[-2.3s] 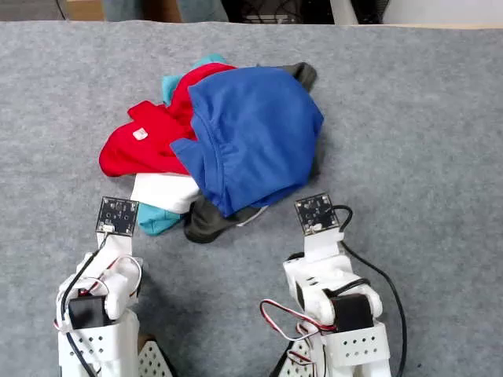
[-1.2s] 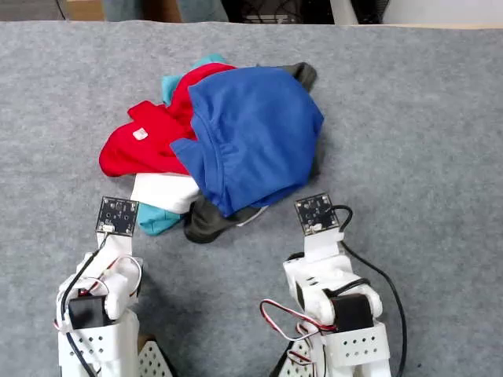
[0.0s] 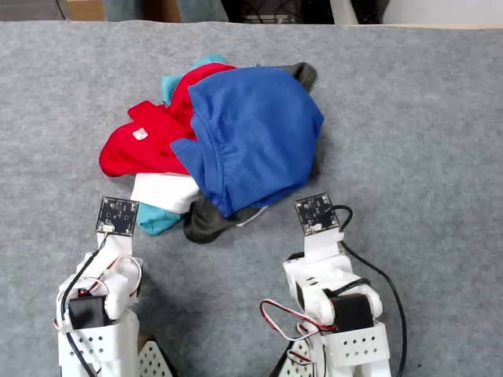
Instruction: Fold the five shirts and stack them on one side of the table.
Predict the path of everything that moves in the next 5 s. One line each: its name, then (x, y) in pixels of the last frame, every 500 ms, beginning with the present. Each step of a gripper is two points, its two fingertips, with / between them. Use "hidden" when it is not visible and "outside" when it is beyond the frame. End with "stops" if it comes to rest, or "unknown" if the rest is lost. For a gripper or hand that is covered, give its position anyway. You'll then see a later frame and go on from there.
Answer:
blue shirt: (251, 137) (251, 137) (251, 138) (251, 138) (250, 139) (252, 131) (308, 137) (390, 177) (390, 207) stops
red shirt: (193, 127) (193, 127) (193, 127) (193, 127) (193, 127) (193, 127) (193, 127) (193, 127) (191, 126) (171, 120) (82, 120)
left gripper: (119, 263)/(126, 264) (119, 263)/(126, 264) (118, 262)/(124, 264) (117, 262)/(123, 263) (115, 261)/(121, 263) (104, 253)/(111, 255) (91, 226)/(114, 226) (129, 172)/(174, 172) (205, 137)/(238, 142) (201, 123)/(208, 124) (126, 86)/(134, 86)
right gripper: (308, 259)/(315, 258) (308, 259)/(315, 258) (297, 223)/(305, 221) (284, 177)/(293, 176) (270, 132)/(281, 131) (286, 97)/(295, 96) (350, 93)/(357, 95) (411, 147)/(417, 150) (389, 195)/(395, 199) (387, 203)/(392, 207) (387, 203)/(392, 207)

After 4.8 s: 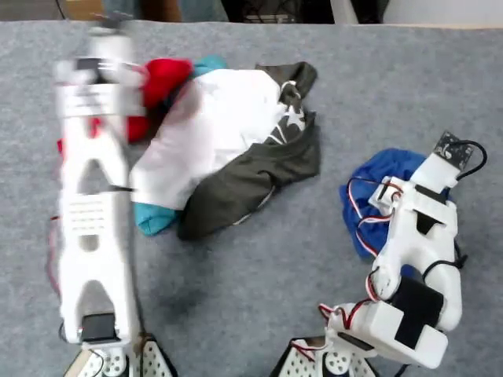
blue shirt: (391, 208) (391, 208) (391, 208) (391, 208) (391, 208) (391, 208) (391, 208) (391, 208) (376, 204) (306, 185) (235, 165)
red shirt: (119, 108) (25, 137) (28, 146) (28, 146) hidden hidden hidden hidden hidden hidden hidden
white shirt: (204, 134) (204, 134) (204, 134) (205, 132) (154, 134) (88, 139) (46, 142) (40, 144) (35, 146) (35, 149) (35, 151)
teal shirt: (182, 143) (182, 143) (182, 143) (182, 141) (128, 151) (60, 165) (20, 170) (20, 162) stops
dark olive printed shirt: (259, 156) (259, 156) (259, 156) (257, 154) (246, 151) (232, 147) (202, 140) (145, 128) (97, 119) (77, 124) (57, 129)
left gripper: (126, 86)/(134, 86) outside (72, 85)/(124, 75) (204, 147)/(223, 155) (146, 128)/(167, 125) (67, 100)/(100, 87) (16, 87)/(50, 72) (8, 100)/(27, 91) (1, 114)/(9, 110) (1, 132)/(14, 123) (0, 150)/(19, 137)
right gripper: (387, 203)/(392, 207) (387, 203)/(392, 207) (387, 203)/(392, 207) (387, 203)/(392, 207) (387, 203)/(392, 207) (387, 203)/(392, 207) (387, 203)/(392, 207) (387, 203)/(392, 207) (375, 197)/(381, 201) (319, 171)/(325, 172) (263, 145)/(270, 144)

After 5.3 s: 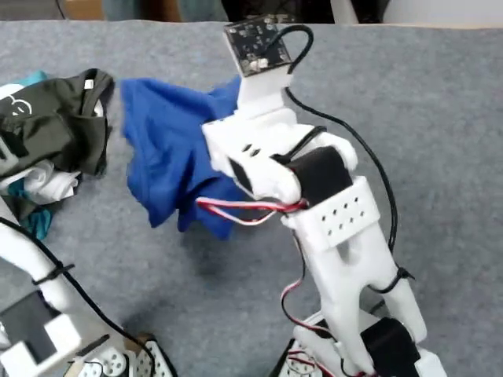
blue shirt: (193, 153) (247, 185) (302, 217) (324, 230) (325, 232) (336, 234) (364, 243) (383, 252) stops
left gripper: (0, 161)/(22, 145) (21, 172)/(50, 161) (43, 184)/(77, 177) (60, 193)/(96, 189) (74, 201)/(110, 197) (147, 202)/(181, 203) (255, 199)/(280, 205) (310, 198)/(319, 204) (315, 191)/(326, 197) (313, 200)/(322, 206) (311, 199)/(323, 205)
right gripper: (229, 130)/(237, 126) (299, 165)/(310, 158) (369, 200)/(383, 190) (387, 207)/(400, 199) (371, 197)/(380, 192) (402, 196)/(409, 193) (471, 230)/(476, 230) (495, 261)/(501, 263) (481, 247)/(487, 248) (479, 245)/(486, 247) (488, 244)/(496, 246)

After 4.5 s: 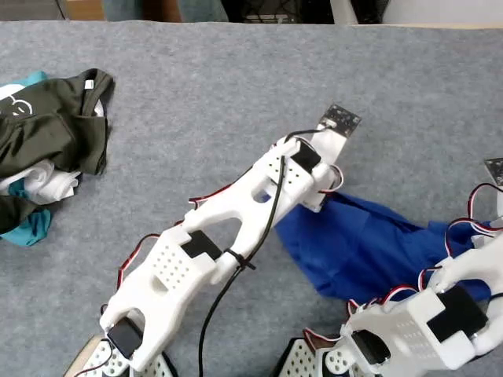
blue shirt: (381, 251) (383, 250) (383, 247) (382, 245) (383, 246) (383, 246) (383, 245) (384, 245) (386, 244) (389, 239) (394, 236)
left gripper: (313, 200)/(322, 206) (311, 199)/(323, 205) (291, 169)/(307, 175) (225, 127)/(244, 131) (156, 151)/(176, 152) (140, 183)/(158, 185) (140, 184)/(158, 186) (141, 184)/(158, 187) (141, 185)/(159, 188) (200, 186)/(216, 188) (264, 186)/(280, 187)
right gripper: (479, 245)/(486, 247) (488, 244)/(496, 246) (495, 226)/(501, 222) (432, 181)/(442, 167) (323, 163)/(339, 145) (309, 177)/(322, 164) (313, 177)/(322, 168) (318, 177)/(326, 170) (324, 177)/(329, 172) (335, 171)/(340, 167) (351, 169)/(357, 166)

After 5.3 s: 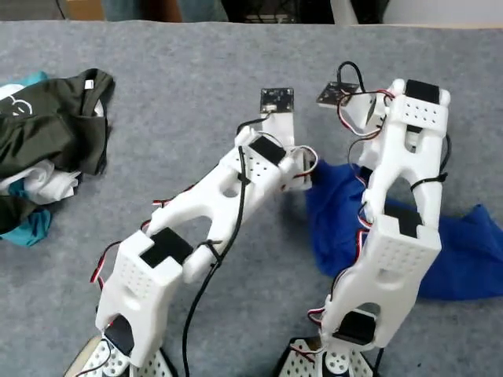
blue shirt: (399, 236) (400, 236) (396, 229) (367, 197) (303, 170) (225, 184) (148, 197) (121, 205) (178, 199) (214, 214) (240, 235)
left gripper: (296, 184)/(311, 184) (307, 188)/(317, 187) (304, 179)/(310, 178) (250, 139)/(256, 137) (169, 121)/(175, 118) (109, 163)/(115, 161) (50, 205)/(56, 203) (13, 245)/(18, 241) (38, 247)/(43, 243) (60, 243)/(65, 239) (79, 239)/(84, 236)
right gripper: (365, 174)/(370, 171) (369, 173)/(374, 170) (379, 171)/(385, 167) (399, 157)/(410, 148) (384, 148)/(401, 131) (316, 165)/(330, 145) (248, 182)/(259, 158) (218, 183)/(225, 174) (290, 178)/(297, 173) (314, 191)/(324, 179) (319, 207)/(334, 188)

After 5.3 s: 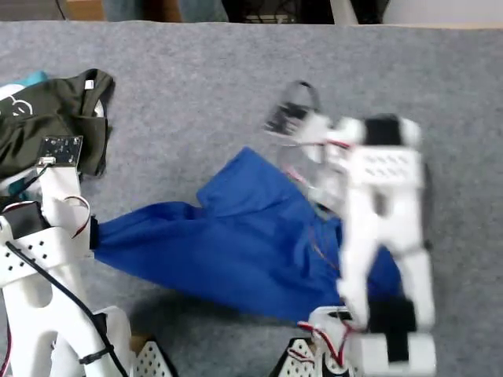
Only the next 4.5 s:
blue shirt: (255, 247) (257, 250) (258, 250) (258, 250) (258, 249) (256, 159) (260, 178) (264, 205) stops
left gripper: (90, 236)/(96, 235) (92, 242)/(98, 241) (92, 243)/(99, 242) (93, 243)/(99, 241) (94, 243)/(100, 241) (77, 177)/(84, 174) (78, 153)/(86, 152) (95, 141)/(102, 139) (128, 130)/(135, 126) (161, 118)/(167, 113)
right gripper: (322, 217)/(340, 193) (253, 175)/(269, 158) (241, 164)/(253, 151) (243, 160)/(252, 152) (244, 157)/(251, 153) (335, 49)/(344, 46) (426, 60)/(436, 59) (460, 93)/(469, 93) (406, 113)/(414, 112) (352, 134)/(359, 132)

